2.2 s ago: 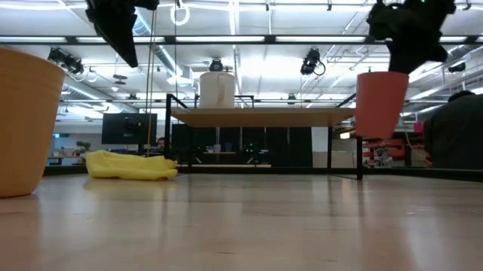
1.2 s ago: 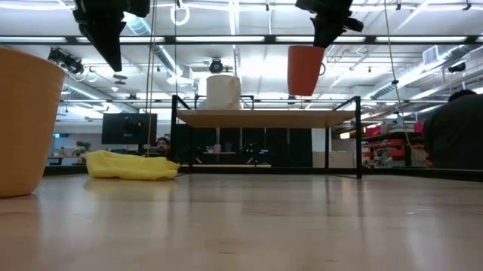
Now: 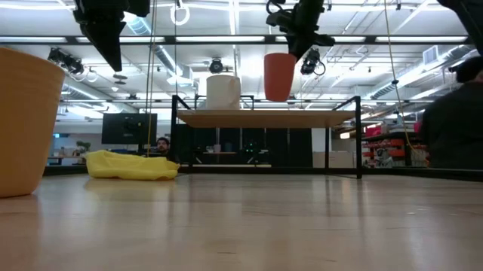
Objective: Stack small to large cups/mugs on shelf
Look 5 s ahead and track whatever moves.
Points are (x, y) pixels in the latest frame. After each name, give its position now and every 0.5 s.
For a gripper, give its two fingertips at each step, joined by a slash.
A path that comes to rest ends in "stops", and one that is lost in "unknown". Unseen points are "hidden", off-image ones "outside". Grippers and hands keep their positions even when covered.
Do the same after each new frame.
red cup: (279, 77) (272, 88) (272, 89) (272, 89) (271, 90) (271, 91) stops
robot's left gripper: (120, 71)/(120, 71) (120, 71)/(120, 71) (120, 71)/(120, 71) (120, 71)/(120, 71) (120, 71)/(120, 71) (120, 71)/(120, 71) (120, 71)/(120, 71) (120, 71)/(120, 71) (117, 70)/(117, 70) (112, 64)/(112, 64) (99, 59)/(99, 59)
robot's right gripper: (292, 66)/(292, 66) (284, 75)/(284, 75) (284, 75)/(284, 75) (283, 76)/(284, 76) (283, 76)/(284, 76) (282, 79)/(282, 79) (279, 78)/(282, 79) (279, 66)/(283, 67) (301, 29)/(305, 30) (347, 39)/(351, 39) (371, 98)/(373, 100)

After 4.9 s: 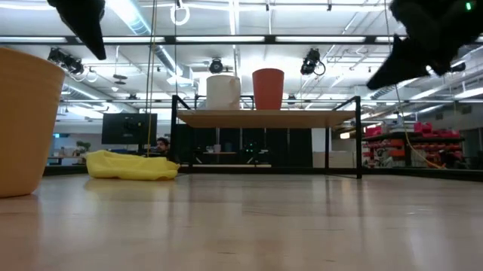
large orange cup: (1, 122) (1, 122) (1, 122) (1, 122) (1, 122) (1, 122) (2, 122) (2, 122) (3, 122) (16, 120) (54, 108)
robot's left gripper: (104, 59)/(104, 59) (27, 87)/(27, 87) (3, 65)/(2, 63) (5, 60)/(3, 55) (8, 71)/(6, 65) (14, 75)/(12, 70) (13, 85)/(10, 81) (12, 88)/(10, 85) (22, 88)/(22, 86) (35, 90)/(35, 90) (75, 82)/(75, 82)
robot's right gripper: (369, 87)/(372, 89) (373, 113)/(375, 114) stops

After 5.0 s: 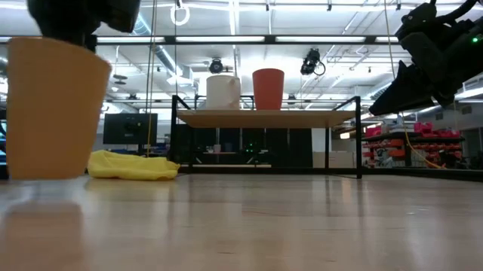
large orange cup: (54, 108) (130, 60) (185, 49) (223, 54) (251, 53) (255, 55) (252, 56) stops
robot's left gripper: (75, 82)/(75, 82) (141, 39)/(141, 39) (179, 43)/(179, 43) (222, 38)/(222, 38) (239, 43)/(239, 43) (242, 45)/(243, 45) (240, 45)/(240, 45) stops
robot's right gripper: (372, 112)/(374, 114) (372, 112)/(374, 114) (365, 114)/(368, 116) (364, 124)/(366, 124) (375, 130)/(375, 130) (360, 130)/(360, 130) (345, 128)/(345, 128) (361, 137)/(361, 137) (383, 138)/(383, 138) (394, 113)/(394, 113) (389, 115)/(389, 115)

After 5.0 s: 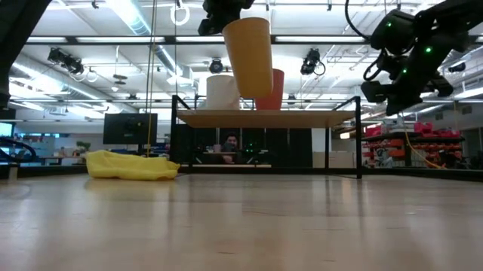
red cup: (268, 92) (266, 92) (261, 92) (259, 91) (259, 91) (259, 91) (259, 91) (259, 91) (259, 91) (256, 91) (251, 91)
large orange cup: (250, 57) (249, 57) (248, 58) (249, 57) (266, 52) (283, 43) (289, 32) (282, 26) (274, 33) (276, 33) (271, 41)
wooden shelf with black frame: (266, 129) (264, 129) (258, 129) (256, 129) (256, 129) (256, 129) (256, 129) (256, 129) (256, 129) (252, 129) (246, 129)
white mug: (223, 95) (221, 95) (216, 95) (214, 95) (214, 95) (214, 95) (214, 95) (214, 95) (214, 95) (211, 95) (206, 95)
robot's left gripper: (239, 46)/(239, 46) (237, 46)/(237, 46) (237, 46)/(237, 46) (238, 46)/(238, 46) (253, 41)/(253, 41) (264, 38)/(264, 38) (272, 26)/(272, 26) (263, 25)/(263, 25) (253, 35)/(253, 35) (258, 32)/(258, 32) (253, 39)/(253, 39)
robot's right gripper: (389, 115)/(389, 115) (378, 123)/(378, 123) (371, 125)/(371, 125) (374, 127)/(374, 127) (382, 126)/(382, 126) (382, 124)/(382, 124) (382, 124)/(382, 124) (381, 124)/(381, 124) (378, 123)/(378, 123) (367, 139)/(368, 139) (357, 132)/(357, 132)

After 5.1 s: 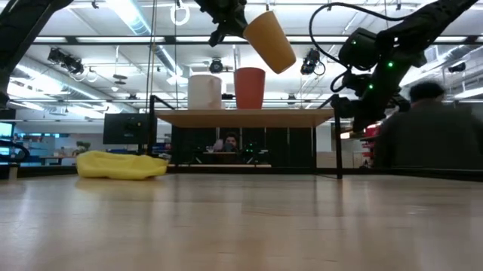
red cup: (250, 91) (236, 91) (227, 90) stops
large orange cup: (269, 42) (267, 46) (262, 52) (259, 57) (262, 65) (267, 76) (267, 77) (266, 78) stops
wooden shelf with black frame: (245, 129) (231, 128) (221, 127) stops
white mug: (205, 95) (192, 95) (183, 95) stops
yellow cloth: (121, 166) (107, 165) (98, 165) stops
robot's left gripper: (253, 39)/(253, 39) (252, 39)/(253, 39) (249, 43)/(249, 43) (244, 49)/(244, 49) (244, 51)/(244, 51) (252, 69)/(252, 69) (252, 69)/(252, 69) (251, 69)/(251, 69) stops
robot's right gripper: (355, 132)/(355, 132) (338, 132)/(338, 132) (326, 130)/(326, 130) (326, 131)/(326, 131) (337, 136)/(337, 136) (337, 136)/(337, 136) (338, 129)/(339, 129) (343, 105)/(343, 105) (312, 70)/(312, 70) (301, 67)/(301, 67) (288, 72)/(288, 72)

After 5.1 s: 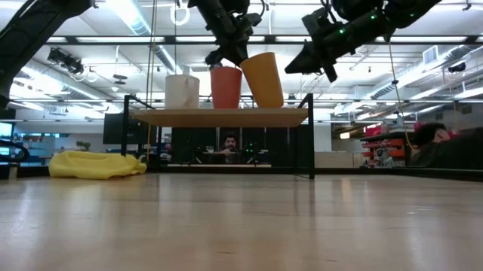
robot's left gripper: (248, 71)/(248, 71) (247, 71)/(247, 71) (250, 70)/(250, 70) (250, 69)/(251, 69) (251, 69)/(252, 68) (254, 67)/(255, 66) (255, 66)/(255, 66) (254, 69)/(254, 69) (255, 74)/(256, 73) (257, 66)/(258, 64) (255, 68)/(258, 65)
robot's right gripper: (286, 70)/(286, 71) (275, 81)/(275, 81) (279, 81)/(279, 81) (279, 81)/(279, 81) (280, 82)/(280, 82) (283, 85)/(283, 85) (283, 86)/(283, 86) stops

